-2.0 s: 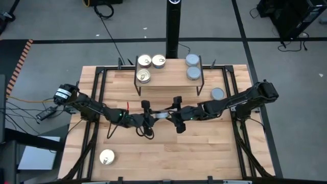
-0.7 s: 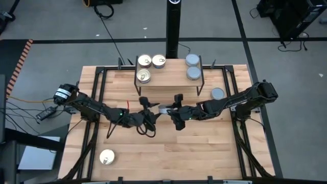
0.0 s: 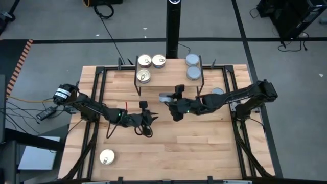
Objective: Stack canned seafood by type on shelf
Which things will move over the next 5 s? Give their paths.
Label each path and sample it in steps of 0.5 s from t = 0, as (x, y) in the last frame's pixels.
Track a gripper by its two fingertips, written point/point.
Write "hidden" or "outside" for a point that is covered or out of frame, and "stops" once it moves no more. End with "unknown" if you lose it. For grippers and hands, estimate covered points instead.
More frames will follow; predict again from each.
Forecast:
light blue can: (166, 98) (171, 81) (174, 75) (175, 72) (174, 72) (176, 69) (177, 67) (176, 67) (176, 66) (175, 68) (175, 71)
robot's left gripper: (158, 113)/(158, 116) (159, 119)/(159, 119) stops
robot's right gripper: (167, 102)/(167, 96) (171, 84)/(172, 79) (173, 78)/(174, 73) (174, 77)/(174, 72) (173, 76)/(175, 71) (175, 72)/(178, 68) (176, 71)/(179, 67) (175, 72)/(180, 67) (175, 71)/(179, 67) (176, 74)/(178, 69) (177, 77)/(178, 71)

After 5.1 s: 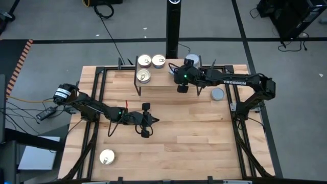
robot's right gripper: (177, 77)/(178, 72) (176, 80)/(177, 74) (178, 74)/(179, 69) (180, 72)/(180, 67) (179, 74)/(179, 66) (179, 75)/(179, 67) (179, 77)/(179, 69) (179, 76)/(179, 75) (173, 81)/(173, 81) (172, 77)/(172, 76) (174, 71)/(174, 71)

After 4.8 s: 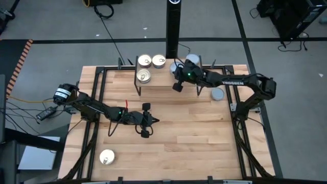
light blue can: (176, 68) (178, 66) (178, 65) (178, 65) (179, 65) (179, 64) (179, 63) (179, 62) stops
robot's right gripper: (173, 73)/(173, 73) (175, 70)/(175, 69) (178, 72)/(178, 72) (181, 72)/(181, 72) (180, 75)/(180, 75) (179, 72)/(179, 72) (178, 69)/(178, 69) (179, 67)/(179, 67) (178, 66)/(178, 66) (179, 64)/(179, 64) (181, 65)/(181, 65)

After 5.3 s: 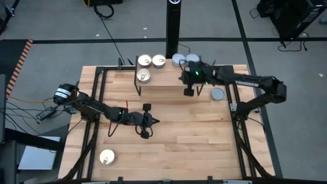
silver pull-tab can: (107, 157) (107, 157) (107, 157) (107, 157) (107, 157) (107, 157) (107, 157) hidden hidden (126, 145) (134, 141)
robot's left gripper: (159, 121)/(159, 121) (148, 127)/(148, 127) (127, 141)/(127, 141) (119, 149)/(119, 149) (115, 148)/(115, 149) (116, 150)/(115, 154) (113, 150)/(112, 154) (114, 152)/(114, 153) (118, 149)/(118, 149) (128, 138)/(128, 138) (135, 133)/(135, 133)
robot's right gripper: (179, 79)/(179, 79) (183, 98)/(183, 98) (184, 107)/(184, 107) stops

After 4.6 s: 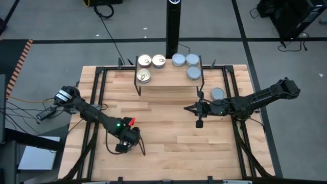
silver pull-tab can: (126, 145) (136, 140) (145, 130) (147, 127) stops
robot's left gripper: (129, 137)/(129, 137) (137, 132)/(137, 132) (145, 122)/(145, 122) (151, 117)/(151, 117) (150, 122)/(150, 124) (147, 126)/(146, 132) (145, 130)/(144, 135) (145, 130)/(144, 135) (145, 129)/(144, 135) stops

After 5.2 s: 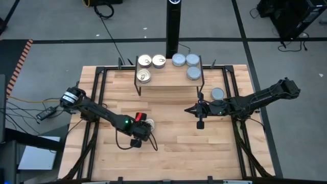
silver pull-tab can: (148, 125) (148, 125) (149, 123) (149, 121) (151, 115) (155, 104) hidden hidden (161, 93) stops
robot's left gripper: (145, 128)/(144, 133) (145, 129)/(145, 131) (146, 130)/(146, 131) (146, 127)/(146, 127) (148, 121)/(148, 121) (151, 110)/(151, 110) (157, 91)/(157, 91) (159, 82)/(159, 82) (164, 102)/(164, 102) (162, 107)/(162, 107) (155, 102)/(155, 102)

